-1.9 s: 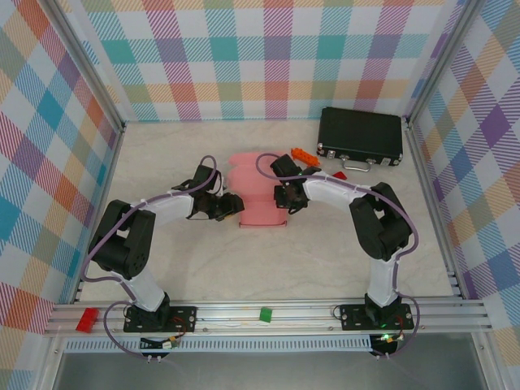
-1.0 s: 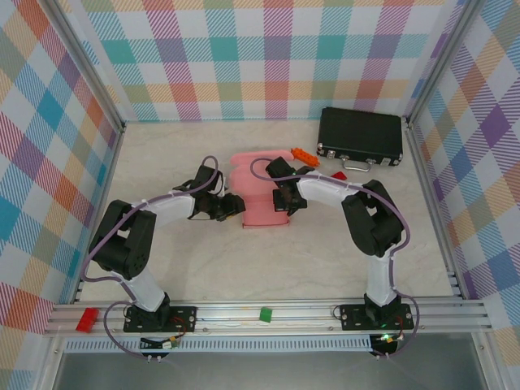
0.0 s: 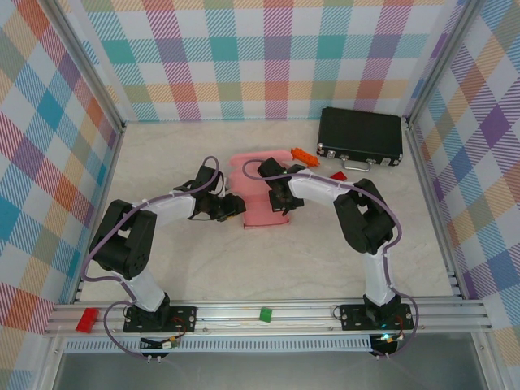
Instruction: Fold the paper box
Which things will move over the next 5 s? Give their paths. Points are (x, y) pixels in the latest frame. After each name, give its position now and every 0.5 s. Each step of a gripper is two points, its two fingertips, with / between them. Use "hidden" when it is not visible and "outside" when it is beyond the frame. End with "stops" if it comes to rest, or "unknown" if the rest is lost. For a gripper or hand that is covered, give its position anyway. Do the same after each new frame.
robot's left gripper: (237, 214)/(245, 211) (237, 214)/(244, 211) (237, 214)/(244, 211) (239, 213)/(246, 210) (240, 214)/(247, 211) (231, 209)/(246, 205) (216, 176)/(236, 174) (221, 165)/(239, 166) (227, 168)/(241, 169) (231, 172)/(240, 172) (233, 172)/(238, 172)
robot's right gripper: (287, 205)/(289, 205) (286, 206)/(289, 205) (285, 206)/(292, 205) (283, 208)/(292, 207) (280, 207)/(293, 206) (282, 199)/(299, 198) (298, 177)/(314, 177) (295, 163)/(306, 159) (290, 169)/(299, 165) (289, 170)/(295, 167) (287, 172)/(292, 169)

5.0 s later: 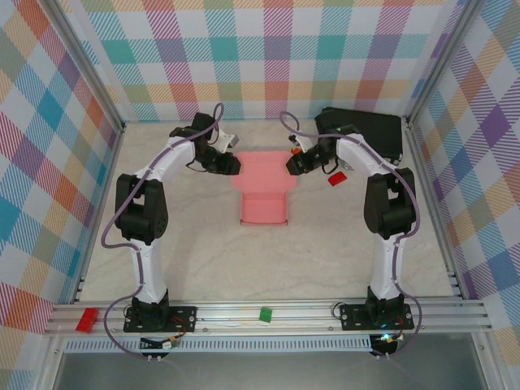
robot's left gripper: (233, 172)/(238, 172) (235, 173)/(237, 173) (235, 172)/(236, 172) (236, 164)/(236, 164) (236, 166)/(236, 166) (237, 169)/(237, 169) (236, 171)/(236, 171) (236, 174)/(236, 174) (236, 178)/(236, 178) (235, 181)/(235, 181) (234, 188)/(236, 188)
robot's right gripper: (287, 172)/(292, 169) (288, 173)/(292, 170) (290, 172)/(292, 171) (289, 166)/(290, 166) (286, 168)/(287, 167) (285, 170)/(286, 170) (284, 172)/(284, 172) (284, 177)/(284, 176) (282, 180)/(283, 180) (281, 183)/(282, 183) (282, 187)/(282, 187)

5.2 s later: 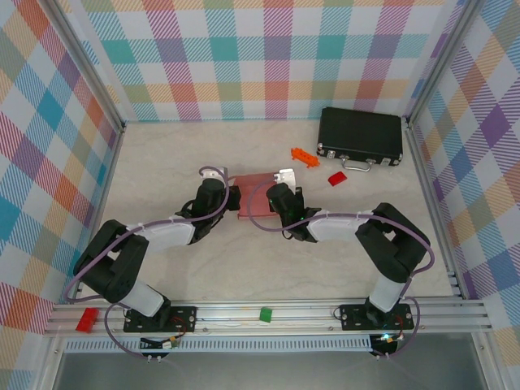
robot's left gripper: (234, 189)/(237, 189) (237, 191)/(238, 190) (237, 191)/(238, 191) (236, 201)/(238, 201) (235, 205)/(239, 205) (234, 211)/(237, 211) (231, 212)/(234, 212) (222, 214)/(227, 213) (197, 209)/(204, 208) (196, 181)/(208, 179) (220, 174)/(236, 171)
robot's right gripper: (282, 187)/(282, 187) (282, 188)/(282, 188) (282, 189)/(282, 189) (282, 197)/(283, 197) (284, 202)/(285, 202) (286, 208)/(290, 207) (285, 209)/(294, 208) (286, 214)/(301, 212) (293, 220)/(310, 217) (319, 218)/(338, 218) (308, 184)/(326, 184)

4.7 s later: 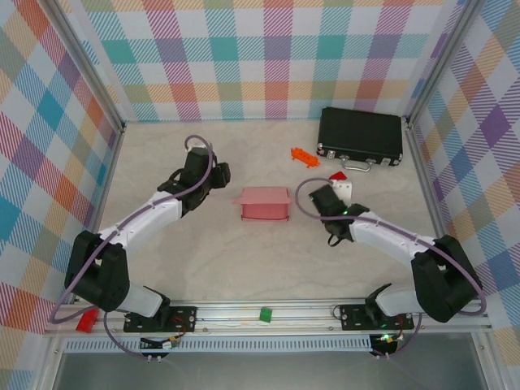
pink paper box: (265, 202) (265, 203) (265, 204) (265, 207) (264, 206) (258, 207) (255, 208) (255, 207) (255, 207) (256, 209) (259, 212)
robot's left gripper: (205, 171)/(222, 169) (229, 180)/(243, 178) (235, 197)/(243, 195) (240, 208)/(245, 206) (240, 215)/(246, 213) (242, 224)/(248, 221) (226, 214)/(244, 209) (222, 198)/(240, 196) (233, 201)/(246, 199) (234, 215)/(247, 211) (232, 211)/(241, 207)
robot's right gripper: (331, 208)/(350, 210) (293, 188)/(309, 187) (288, 201)/(300, 201) (286, 208)/(295, 207) (278, 199)/(284, 198) (266, 189)/(272, 189) (275, 182)/(287, 181) (282, 203)/(294, 206) (269, 208)/(278, 210) (264, 200)/(274, 202) (266, 206)/(276, 208)

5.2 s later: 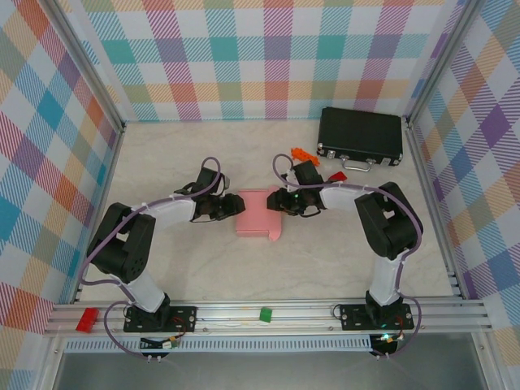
pink paper box: (259, 213) (258, 210) (257, 206) (255, 201) (253, 197) stops
robot's left gripper: (234, 211)/(242, 208) (238, 207)/(243, 205) (238, 199)/(244, 196) (240, 202)/(245, 198) (228, 200)/(237, 195) (220, 188)/(235, 181) (230, 184)/(248, 180) (236, 189)/(254, 188) (234, 186)/(257, 186) (243, 187)/(267, 194) (245, 188)/(259, 196)
robot's right gripper: (267, 207)/(275, 209) (265, 205)/(271, 208) (259, 195)/(264, 197) (249, 182)/(254, 185) (250, 176)/(258, 178) (266, 181)/(274, 184) (258, 190)/(266, 194) (257, 190)/(264, 193) (266, 179)/(276, 183) (293, 184)/(304, 190) (298, 186)/(309, 192)

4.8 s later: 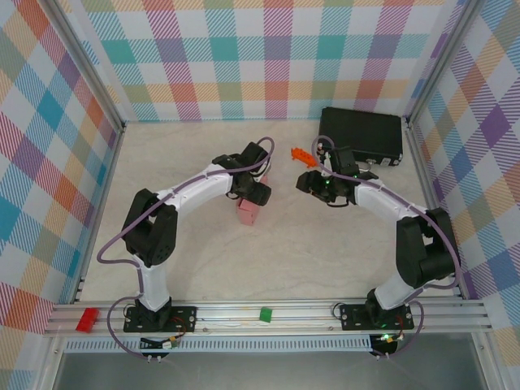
pink paper box: (253, 197) (255, 197) (259, 196) stops
robot's left gripper: (245, 190)/(262, 198) (250, 189)/(260, 197) (257, 188)/(263, 200) (261, 189)/(262, 201) (264, 187)/(262, 202) (264, 181)/(262, 203) (259, 167)/(261, 192) (256, 172)/(257, 199) (261, 180)/(261, 204) (261, 186)/(261, 201) (261, 186)/(262, 201)
robot's right gripper: (298, 186)/(309, 192) (299, 186)/(310, 191) (301, 189)/(312, 194) (306, 191)/(318, 197) (308, 198)/(321, 204) (308, 197)/(322, 201) (306, 186)/(320, 190) (304, 184)/(317, 188) (304, 188)/(317, 191) (298, 190)/(309, 193) (279, 196)/(289, 200)

